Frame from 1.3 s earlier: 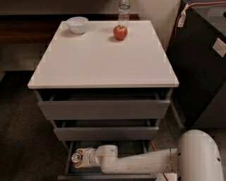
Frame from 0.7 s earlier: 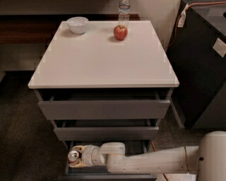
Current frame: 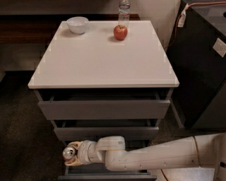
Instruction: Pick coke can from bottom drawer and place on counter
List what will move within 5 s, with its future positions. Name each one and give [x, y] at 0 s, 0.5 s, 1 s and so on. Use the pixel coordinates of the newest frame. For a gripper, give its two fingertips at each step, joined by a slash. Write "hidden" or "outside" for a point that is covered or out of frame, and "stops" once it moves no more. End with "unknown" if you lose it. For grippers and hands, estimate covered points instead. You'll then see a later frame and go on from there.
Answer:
red coke can: [69, 154] [70, 148] [71, 146] [73, 143] [75, 138] [76, 129] [83, 116] [93, 103] [99, 93] [100, 85] [101, 79]
robot gripper: [68, 146]/[65, 164] [69, 138]/[66, 158] [70, 136]/[67, 156] [72, 133]/[68, 153] [73, 129]/[69, 149] [74, 118]/[70, 140] [81, 105]/[77, 127] [91, 92]/[87, 112] [97, 81]/[92, 101] [99, 72]/[94, 93] [99, 66]/[95, 88]

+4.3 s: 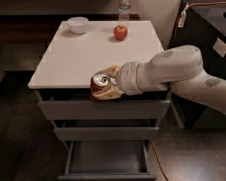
red coke can: [100, 87] [101, 81] [101, 75] [102, 69] [103, 60] [108, 55] [112, 52] [114, 51] [115, 52] [116, 51] [115, 49]
robot gripper: [99, 74]/[94, 95] [99, 68]/[95, 90] [100, 62]/[95, 84] [99, 55]/[96, 78] [100, 46]/[99, 70] [105, 41]/[104, 65] [110, 39]/[107, 61] [112, 38]/[109, 59] [114, 39]/[111, 59] [115, 38]/[112, 58] [114, 37]/[110, 55]

